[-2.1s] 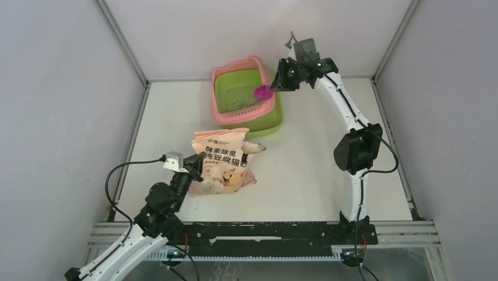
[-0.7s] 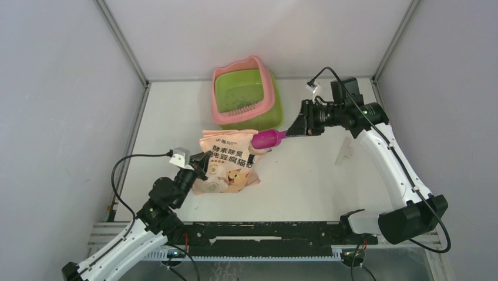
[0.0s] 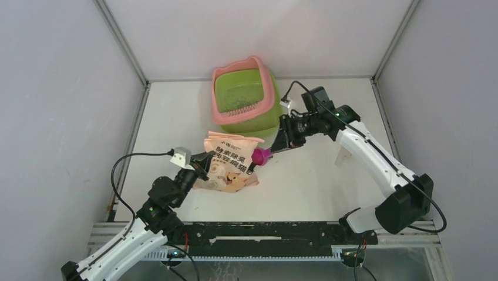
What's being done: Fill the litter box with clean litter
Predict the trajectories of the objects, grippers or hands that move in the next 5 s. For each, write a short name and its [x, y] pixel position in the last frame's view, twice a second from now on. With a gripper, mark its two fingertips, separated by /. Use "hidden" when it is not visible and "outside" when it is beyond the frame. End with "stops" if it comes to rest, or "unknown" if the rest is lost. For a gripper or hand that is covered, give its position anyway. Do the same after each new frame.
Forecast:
magenta scoop: [267, 154] hidden hidden hidden [261, 152] [270, 150] [272, 146] [271, 130] [270, 111] [267, 93] [264, 82]
robot's left gripper: [213, 150]/[213, 150] [217, 150]/[217, 150] [217, 148]/[217, 148] [213, 147]/[213, 147] [210, 148]/[210, 148] [207, 149]/[207, 149] [204, 150]/[204, 150] stops
robot's right gripper: [271, 151]/[274, 151] [252, 160]/[255, 160] [242, 162]/[244, 162] [248, 159]/[249, 160] [260, 151]/[261, 152] [281, 146]/[282, 148] [285, 145]/[285, 147] [286, 135]/[285, 137] [285, 120]/[285, 123] [282, 91]/[283, 94] [265, 77]/[268, 78]

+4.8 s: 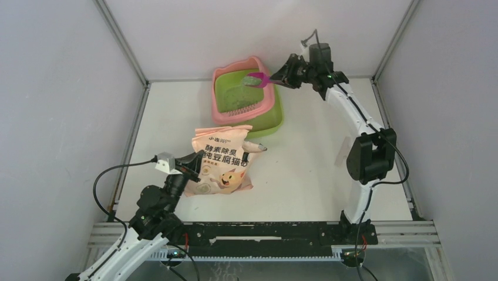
magenta scoop: [263, 80] [265, 87] [267, 111] [272, 140] [270, 150] hidden hidden [263, 152] [266, 148] [270, 141] [271, 131]
robot's left gripper: [202, 149]/[202, 149] [202, 149]/[202, 149] [203, 149]/[203, 149] [207, 150]/[207, 150] [210, 150]/[210, 150] [214, 149]/[214, 149] [213, 148]/[213, 148] [208, 148]/[208, 148] [204, 150]/[204, 150] stops
robot's right gripper: [270, 80]/[273, 81] [267, 87]/[271, 87] [282, 96]/[287, 96] [284, 145]/[287, 145] [277, 152]/[279, 151] [255, 165]/[257, 165] [240, 165]/[243, 165] [253, 154]/[254, 155] [277, 147]/[278, 148] [284, 137]/[285, 139] [286, 130]/[286, 132]

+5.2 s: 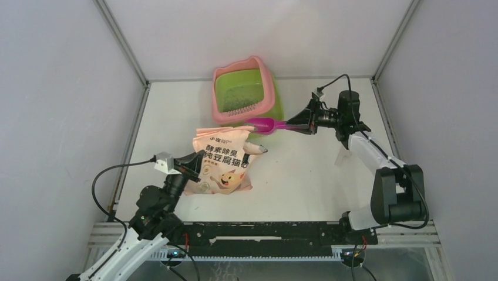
magenta scoop: [272, 125] [267, 86] [264, 88] [265, 86] [305, 109] [321, 119] [320, 125] [317, 128] [316, 130] hidden hidden
peach cat litter bag: [222, 161] [222, 161] [221, 161] [221, 161] [221, 161] [218, 162] [212, 165] [204, 166] [198, 166] stops
robot's left gripper: [203, 149]/[203, 149] [202, 150]/[202, 150] [200, 151]/[200, 151] [201, 151]/[201, 151] [201, 152]/[201, 152] [199, 151]/[199, 151] [188, 155]/[188, 155] [177, 160]/[177, 160] [169, 162]/[169, 162] stops
robot's right gripper: [286, 123]/[286, 126] [277, 85]/[279, 87] [265, 88]/[269, 88] [271, 88]/[275, 87] [332, 110]/[334, 112] [325, 116]/[327, 122] [321, 124]/[331, 135] [315, 118]/[332, 126] [270, 79]/[288, 84] [263, 99]/[279, 103] [260, 108]/[277, 112]

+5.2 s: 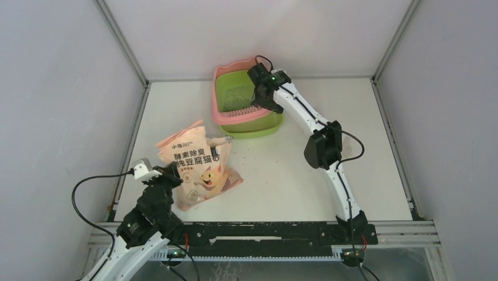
pink litter box rim: [243, 91] [243, 91] [245, 94] [247, 97] [247, 95] [250, 95] [251, 98] [254, 101] [258, 104] [261, 107] [266, 109]
green litter tray: [248, 103] [249, 104] [250, 105] [252, 106] [252, 106] [252, 106] [254, 106] [257, 108] [260, 109] [264, 112] [269, 115]
robot's right gripper: [261, 107]/[277, 112] [265, 104]/[281, 109] [269, 109]/[281, 112] [274, 118]/[287, 121] [272, 104]/[286, 107] [275, 106]/[283, 107] [281, 112]/[287, 113] [283, 114]/[289, 115] [288, 117]/[293, 118] [292, 122]/[297, 123] [300, 124]/[304, 124]

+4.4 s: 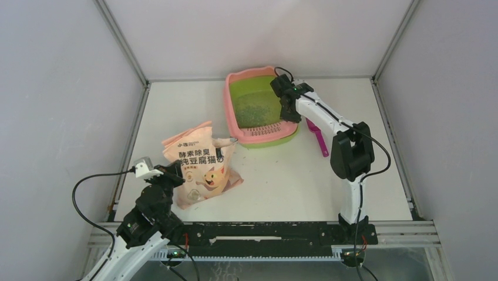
magenta scoop: [316, 130] [316, 130] [316, 130] [316, 130] [316, 130] [316, 131] [324, 140] [337, 153] [337, 153] hidden [337, 153]
green litter tray: [262, 111] [268, 115] stops
robot's right gripper: [290, 120]/[295, 121] [298, 124]/[303, 126] [303, 123]/[303, 123] [307, 120]/[310, 121] [306, 112]/[319, 115] [317, 123]/[325, 125] [328, 141]/[328, 141] [336, 146]/[350, 153] [291, 81]/[307, 81] [279, 90]/[294, 87] [287, 98]/[293, 97]

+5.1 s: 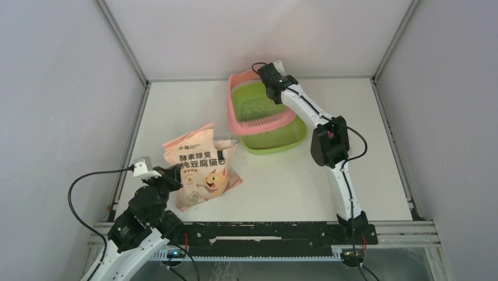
peach cat litter bag: [202, 168] [196, 167] [189, 167] [184, 166] [184, 166] [184, 166] [184, 166] [184, 166] [184, 166] [182, 167] [175, 168]
pink litter box rim: [261, 101] [262, 104] [263, 107] [264, 110] [266, 112] [268, 112] [271, 112] [268, 113] [266, 114] stops
robot's left gripper: [178, 164]/[178, 164] [169, 162]/[169, 162] [164, 162]/[164, 162] stops
robot's right gripper: [290, 98]/[291, 98] [295, 98]/[295, 98] [300, 107]/[300, 107] [299, 111]/[299, 111] [301, 113]/[301, 113] [303, 114]/[303, 114] [305, 115]/[305, 115] [300, 115]/[301, 115] [297, 114]/[298, 114] [292, 116]/[303, 113] [288, 99]/[301, 95]

